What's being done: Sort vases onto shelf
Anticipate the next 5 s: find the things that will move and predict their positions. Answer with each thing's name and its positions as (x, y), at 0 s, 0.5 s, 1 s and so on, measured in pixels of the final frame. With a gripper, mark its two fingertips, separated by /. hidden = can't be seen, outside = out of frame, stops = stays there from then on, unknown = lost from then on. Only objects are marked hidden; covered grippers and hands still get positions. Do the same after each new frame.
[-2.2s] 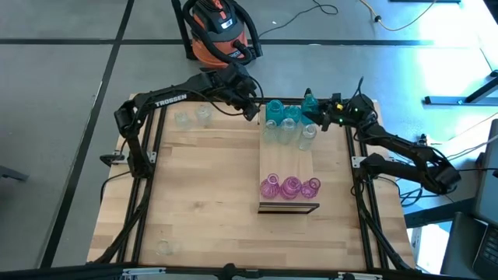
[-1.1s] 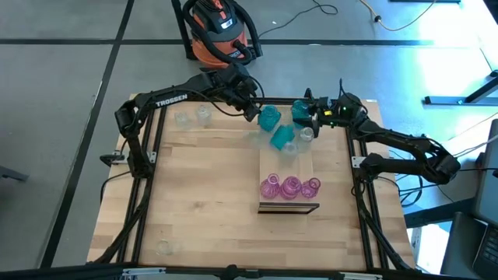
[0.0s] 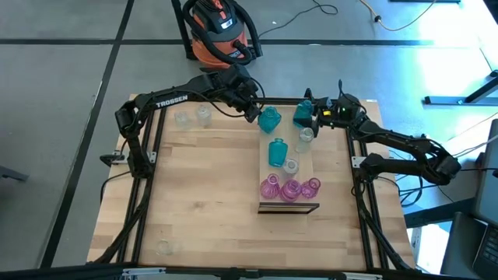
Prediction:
teal faceted vase: (269, 119) (269, 119) (269, 119) (269, 119) (269, 119) (271, 119) (273, 119) (277, 117) (281, 115) (283, 114) (286, 114)
robot's left gripper: (260, 112)/(261, 114) (260, 112)/(261, 114) (260, 112)/(262, 114) (260, 112)/(262, 114) (260, 112)/(261, 113) (249, 117)/(251, 119) (260, 121)/(261, 123) (267, 117)/(268, 119) (271, 112)/(272, 114) (273, 114)/(274, 116) (275, 113)/(277, 114)
robot's right gripper: (295, 119)/(299, 111) (297, 117)/(301, 108) (297, 119)/(301, 110) (297, 118)/(301, 108) (297, 106)/(302, 95) (297, 111)/(299, 98) (276, 120)/(279, 108) (276, 117)/(280, 105) (280, 104)/(286, 92) (285, 100)/(291, 87) (285, 101)/(291, 89)

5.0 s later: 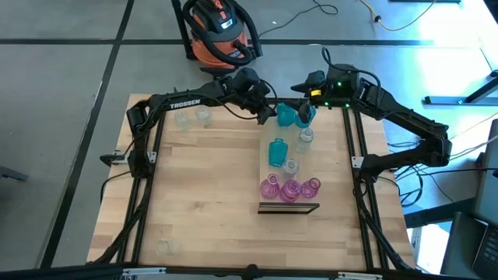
robot's left gripper: (275, 113)/(277, 114) (264, 135)/(265, 137) (265, 146)/(266, 147) (268, 144)/(269, 146) (274, 134)/(273, 140) (276, 136)/(274, 144) (277, 137)/(274, 145) (278, 139)/(275, 147) (275, 139)/(274, 145) (270, 153)/(270, 158) (275, 151)/(276, 156)
robot's right gripper: (285, 101)/(291, 89) (289, 113)/(291, 102) (288, 134)/(288, 124) (284, 136)/(286, 125) (305, 125)/(309, 115) (320, 114)/(326, 106) (318, 114)/(324, 106) (318, 113)/(324, 106) (319, 119)/(325, 113) (311, 152)/(321, 148) (311, 160)/(318, 160)

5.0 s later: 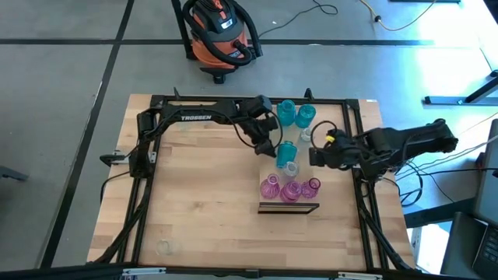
teal bottle vase: (286, 155) (286, 155) (281, 155) (275, 153) (274, 152) (275, 152) (277, 148) stops
robot's left gripper: (275, 151)/(276, 156) (275, 150)/(277, 155) (272, 153)/(274, 157) (267, 138)/(265, 145) (254, 150)/(252, 157) (264, 151)/(264, 159) (270, 145)/(272, 156) (273, 141)/(273, 155) (275, 143)/(272, 159) (274, 141)/(273, 155) (271, 138)/(271, 152)
robot's right gripper: (311, 160)/(318, 160) (306, 157)/(307, 158) (289, 154)/(290, 154) (285, 155)/(286, 155) (286, 154)/(286, 154) (286, 154)/(286, 154) (285, 152)/(286, 152) (280, 155)/(280, 155) (279, 155)/(279, 155) (279, 155)/(279, 155) (282, 153)/(283, 153)

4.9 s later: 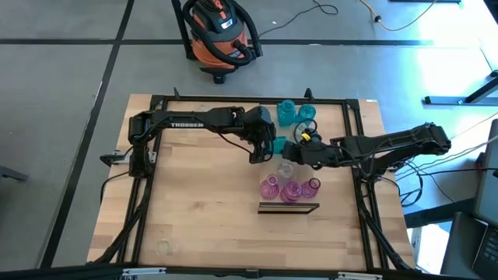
teal bottle vase: (275, 145) (275, 142) (273, 128) (278, 122) (284, 117) (284, 116) (284, 116) (285, 116) (283, 117) (280, 118) (279, 120)
robot's left gripper: (271, 139)/(271, 152) (268, 136)/(269, 149) (272, 122)/(269, 137) (282, 114)/(279, 128) (285, 113)/(281, 128) (285, 115)/(281, 130) (286, 115)/(281, 129) (285, 114)/(281, 130) (284, 114)/(281, 130) (283, 116)/(281, 132) (281, 118)/(280, 134)
robot's right gripper: (281, 152)/(282, 152) (288, 147)/(289, 147) (296, 128)/(297, 127) (302, 120)/(311, 105) (297, 117)/(304, 104) (290, 114)/(294, 103) (286, 113)/(288, 108) (285, 114)/(287, 109) (284, 115)/(285, 110) (276, 114)/(278, 110) (273, 116)/(274, 111)

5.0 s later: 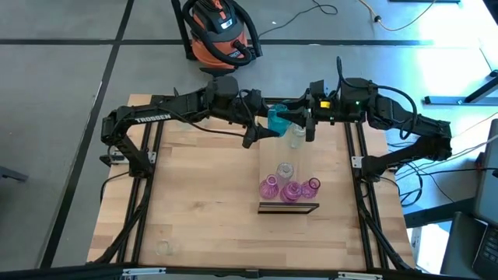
teal bottle vase: (279, 120) (280, 118) (281, 116) (280, 114) (272, 115) (265, 115) stops
robot's left gripper: (281, 118)/(280, 134) (282, 123)/(281, 137) (282, 115)/(282, 129) (283, 110)/(283, 124) (278, 112)/(279, 125) (266, 117)/(268, 129) (261, 114)/(264, 125) (262, 115)/(265, 125) (263, 116)/(266, 127) stops
robot's right gripper: (273, 116)/(274, 111) (272, 119)/(273, 115) (272, 113)/(274, 106) (279, 108)/(282, 100) (303, 93)/(305, 86) (331, 85)/(333, 78) (329, 84)/(332, 78) (330, 83)/(333, 76) (329, 82)/(333, 76) (325, 84)/(328, 78) (324, 86)/(328, 80)

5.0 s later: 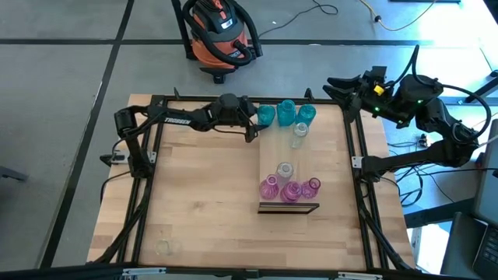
robot's left gripper: (266, 113)/(269, 126) (266, 113)/(269, 127) (266, 109)/(270, 124) (268, 110)/(272, 124) (266, 113)/(271, 126) (267, 112)/(272, 127) (264, 99)/(270, 116) (246, 116)/(253, 126) (255, 116)/(256, 117) (256, 119)/(257, 120) (258, 114)/(258, 115)
robot's right gripper: (324, 86)/(328, 80) (323, 87)/(327, 82) (319, 89)/(322, 84) (316, 92)/(319, 86) (316, 93)/(319, 87) (315, 93)/(318, 87) (306, 96)/(309, 90) (307, 91)/(311, 85) (307, 90)/(311, 85) stops

